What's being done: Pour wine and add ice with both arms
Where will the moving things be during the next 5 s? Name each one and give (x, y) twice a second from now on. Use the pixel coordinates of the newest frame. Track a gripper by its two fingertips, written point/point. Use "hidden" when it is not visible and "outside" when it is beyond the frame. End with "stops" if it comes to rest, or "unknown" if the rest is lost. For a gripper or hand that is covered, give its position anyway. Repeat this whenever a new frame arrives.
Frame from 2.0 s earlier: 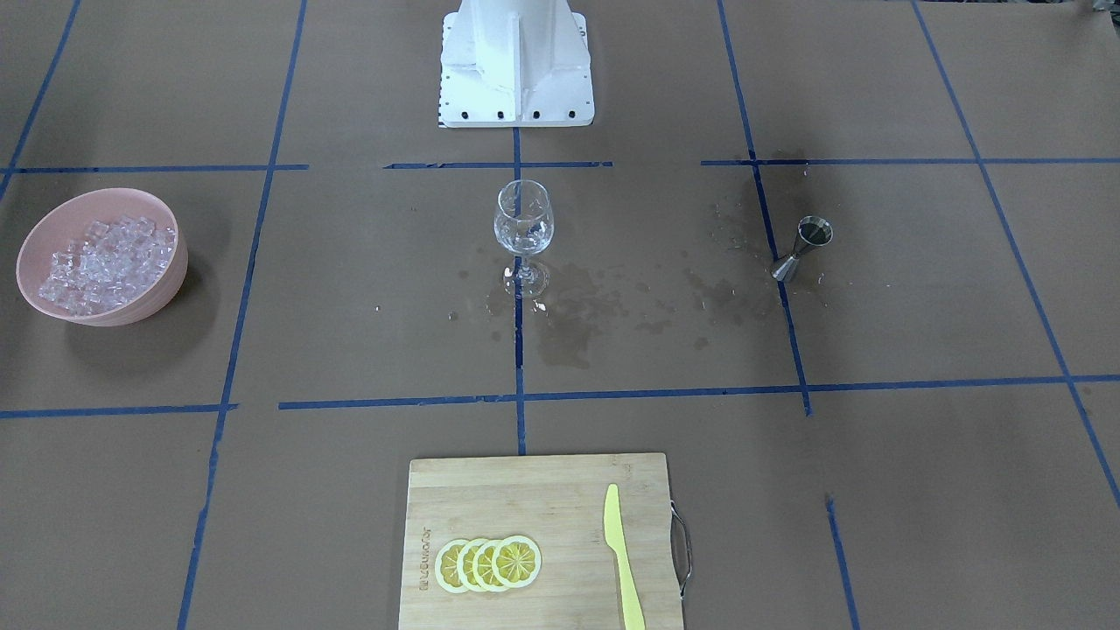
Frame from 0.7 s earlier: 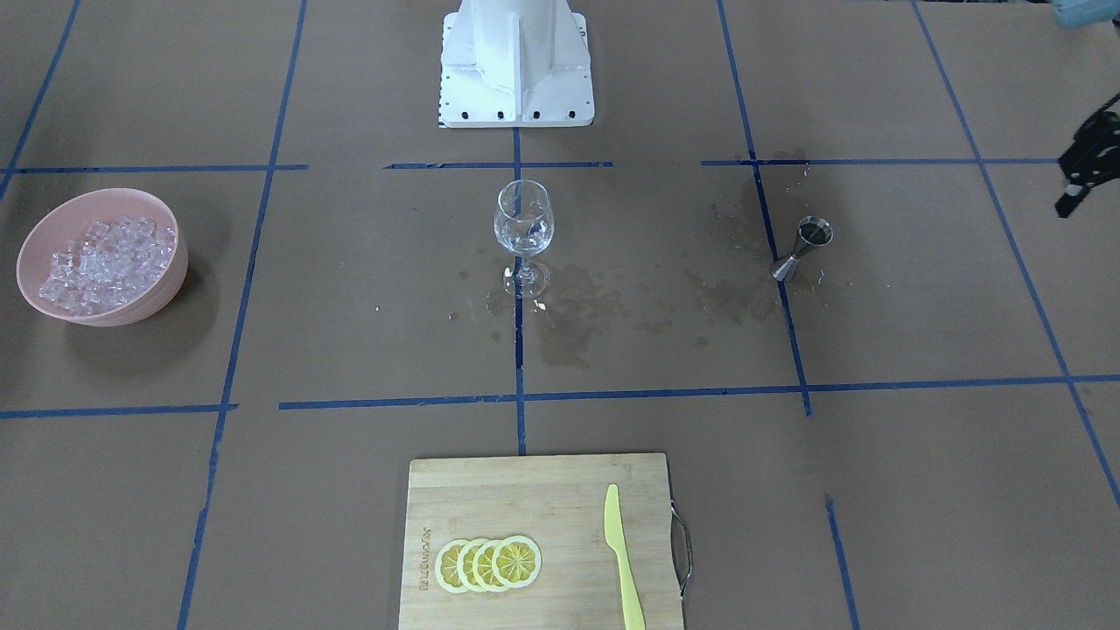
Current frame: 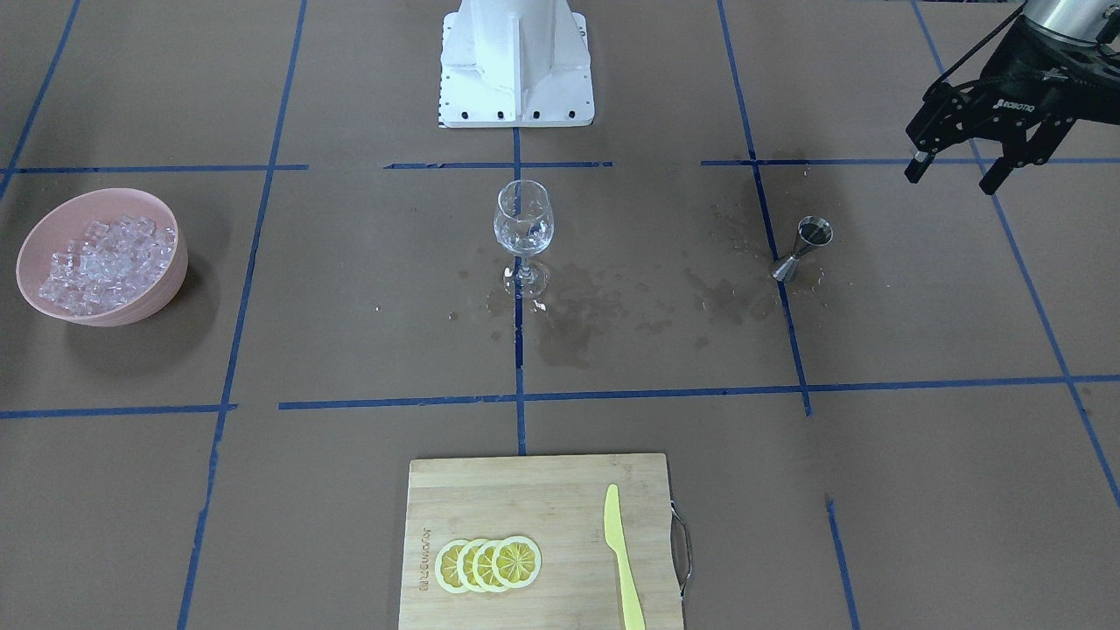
robot's left gripper: (984, 192)/(913, 181) (929, 161)/(865, 155) (867, 161)/(810, 158) (829, 155)/(775, 156) (830, 166)/(775, 172) (819, 202)/(764, 209) (827, 218)/(772, 227) (826, 243)/(772, 254) (831, 257)/(781, 268) (824, 263)/(786, 272) (817, 267)/(792, 273)

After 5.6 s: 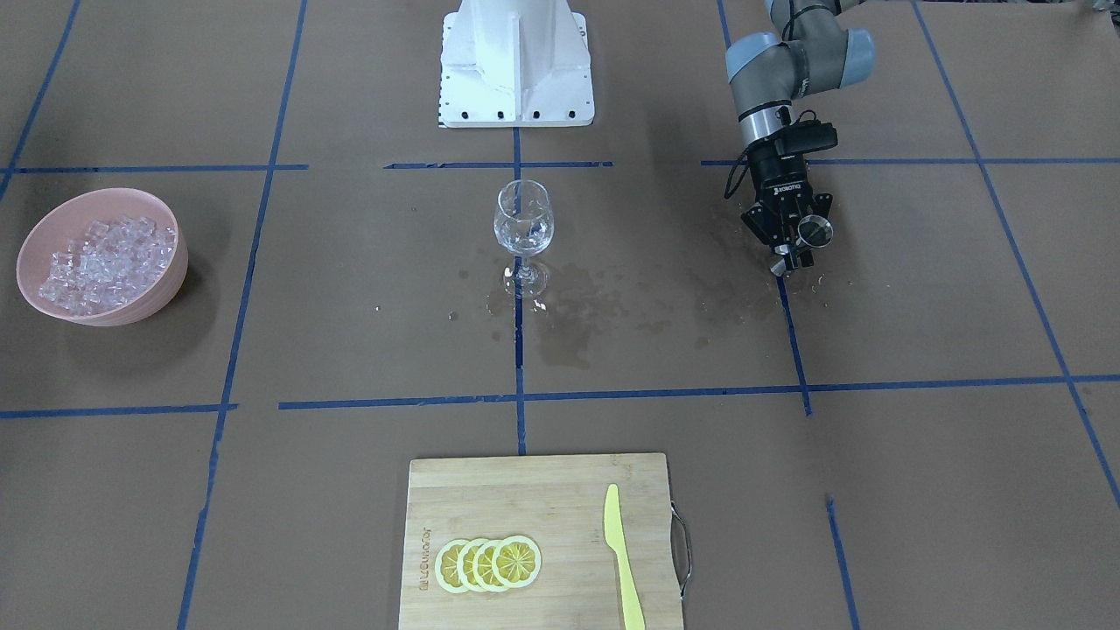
steel jigger: (801, 247) (792, 239) (783, 232) (768, 224) (714, 209) (661, 194) (618, 185) (600, 189) (589, 188) (578, 186) (572, 186)
robot's left gripper: (807, 268)/(795, 271) (807, 263)/(794, 265) (803, 263)/(789, 265) (771, 256)/(755, 257) (707, 241)/(689, 241) (660, 220)/(642, 219) (626, 222)/(608, 221) (610, 221)/(593, 220) (592, 208)/(577, 208) (587, 209)/(574, 209) (575, 214)/(563, 215)
robot's right gripper: outside outside outside outside outside outside outside outside outside (9, 248)/outside (17, 249)/outside

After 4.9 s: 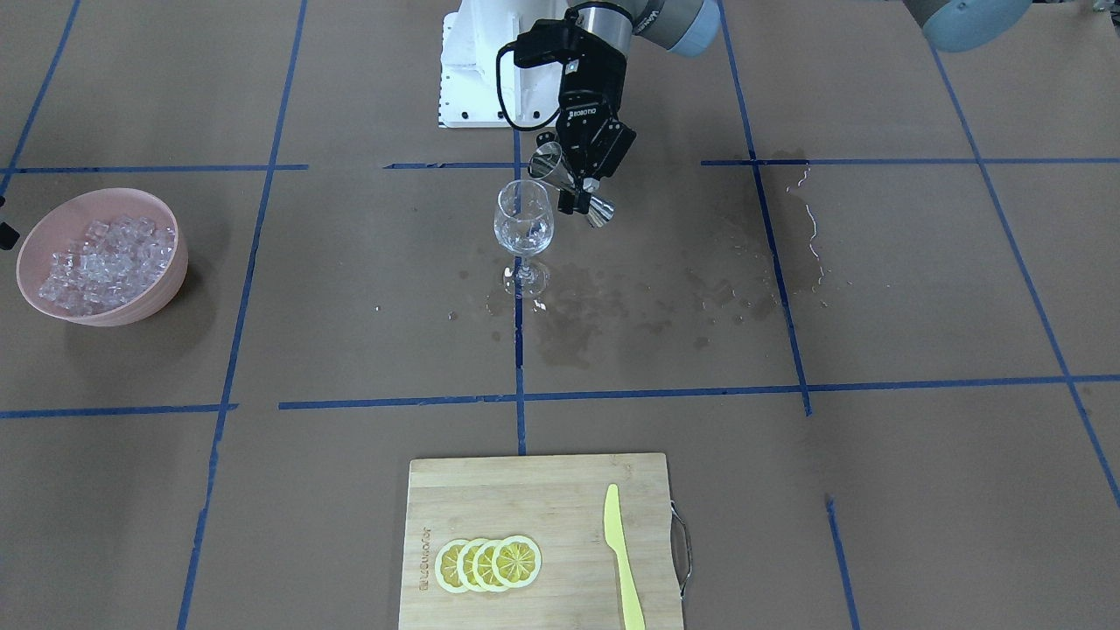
steel jigger: (571, 185) (574, 188) (578, 190) (583, 189) (588, 187) (590, 183) (587, 176) (583, 169) (595, 166) (609, 163) (623, 161)
robot's left gripper: (576, 214)/(564, 215) (576, 212)/(567, 214) (585, 215)/(577, 218) (595, 214)/(589, 219) (600, 209)/(595, 215) (600, 205)/(597, 211) (595, 205)/(594, 212) (591, 196)/(590, 203) (600, 170)/(594, 178) (616, 179)/(604, 184) (636, 188)/(622, 193)
robot's right gripper: (16, 248)/outside (20, 248)/outside (22, 248)/outside (32, 249)/outside (46, 247)/outside (51, 244)/outside (49, 243)/outside (56, 246)/outside (76, 252)/(3, 255) (107, 251)/(36, 261) (114, 259)/(48, 267)

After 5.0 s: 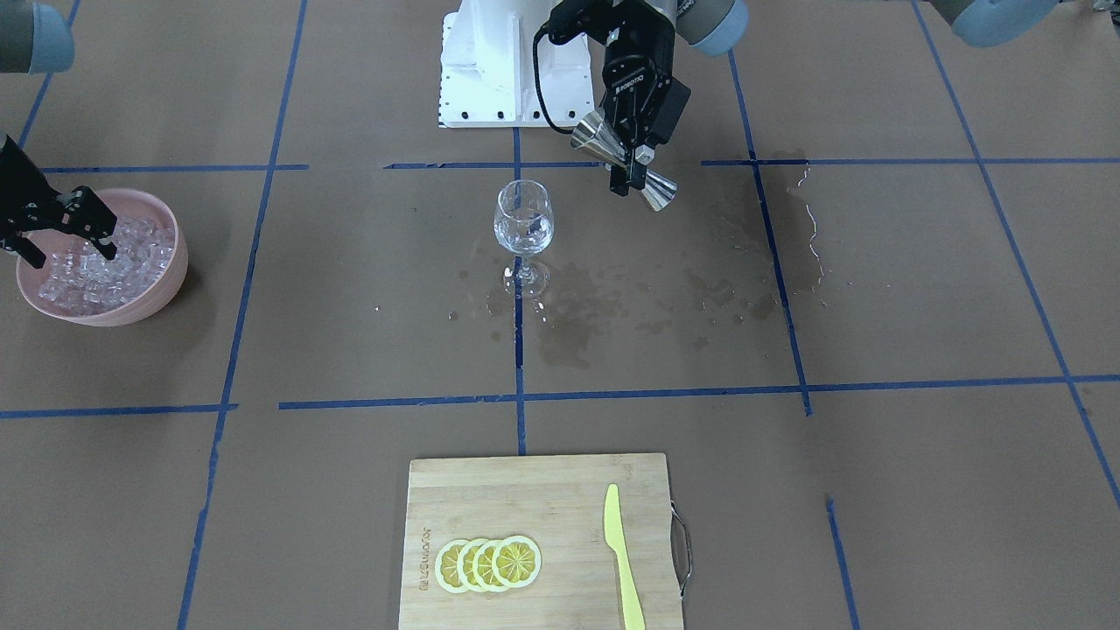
steel jigger: (623, 161) (626, 162) (629, 163) (634, 163) (638, 163) (643, 161) (690, 178) (741, 195) (782, 198) (824, 201) (833, 209)
clear ice cube: (87, 256) (87, 256) (87, 256) (87, 256) (87, 256) (68, 242) (46, 235) (44, 230) (143, 223) (241, 216) (333, 206)
robot's left gripper: (636, 188)/(622, 193) (639, 190)/(626, 195) (647, 190)/(633, 195) (652, 190)/(638, 196) (652, 190)/(638, 196) (656, 190)/(642, 195) (677, 212)/(660, 214) (758, 228)/(741, 228) (810, 229)/(793, 227) (829, 234)/(812, 233) (831, 241)/(815, 239)
robot's right gripper: (114, 259)/(48, 267) (119, 262)/(65, 268) (124, 261)/(79, 267) (119, 263)/(86, 267) (109, 262)/(93, 265) (88, 244)/(71, 247) (50, 232)/(32, 235) (53, 234)/(35, 239) (110, 233)/(90, 237) (250, 220)/(232, 225) (357, 206)/(339, 211)

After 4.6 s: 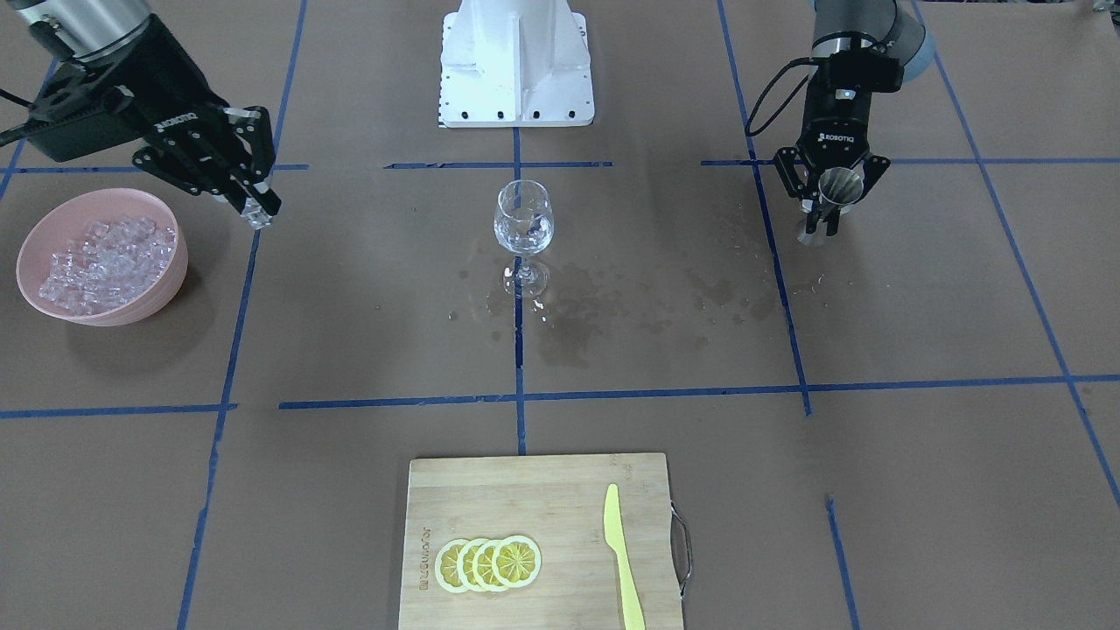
steel jigger: (829, 201) (834, 210) (837, 216) (840, 222) (836, 225) (826, 226) (817, 227) (812, 232) stops
clear ice cube: (255, 215) (346, 205) (388, 195) (421, 186) (443, 179) (456, 174) (469, 169) (478, 165) (486, 164) (495, 167) (500, 167)
robot's left gripper: (829, 235)/(813, 233) (831, 242)/(815, 240) (849, 263)/(835, 262) (841, 252)/(827, 251) (828, 249)/(814, 249) (816, 253)/(803, 253) (815, 253)/(802, 253) (817, 255)/(803, 255) (826, 254)/(794, 254) (836, 246)/(781, 245) (840, 240)/(783, 237)
robot's right gripper: (270, 217)/(253, 222) (366, 205)/(348, 210) (429, 191)/(412, 196) (457, 181)/(440, 187) (477, 173)/(460, 180) (482, 171)/(464, 177) (491, 167)/(473, 174) (496, 164)/(479, 171) (506, 160)/(488, 167) (514, 165)/(497, 172) (518, 165)/(501, 171)

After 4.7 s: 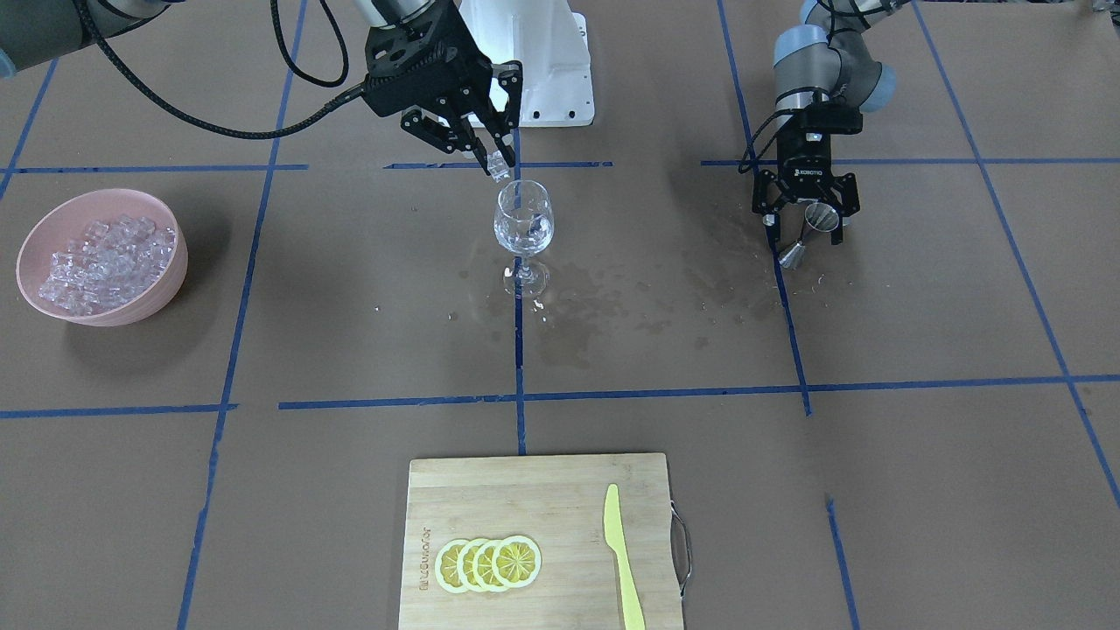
clear ice cube: (499, 168) (502, 166) (504, 166) (509, 172) (516, 185) (520, 192) (521, 202) (521, 216) (521, 226) stops
robot's left gripper: (835, 244)/(778, 242) (838, 237)/(782, 233) (847, 219)/(791, 212) (846, 188)/(789, 178) (838, 164)/(780, 152) (832, 143)/(773, 132) (828, 132)/(768, 121) (827, 130)/(767, 119) (836, 123)/(774, 110) (890, 132)/(821, 116) (986, 178)/(909, 158)
robot's right gripper: (515, 166)/(498, 173) (520, 164)/(503, 171) (523, 165)/(506, 171) (524, 173)/(508, 179) (533, 185)/(516, 191) (539, 199)/(523, 204) (545, 194)/(529, 199) (553, 190)/(522, 200) (561, 167)/(489, 189) (488, 160)/(408, 175) (338, 222)/(251, 233)

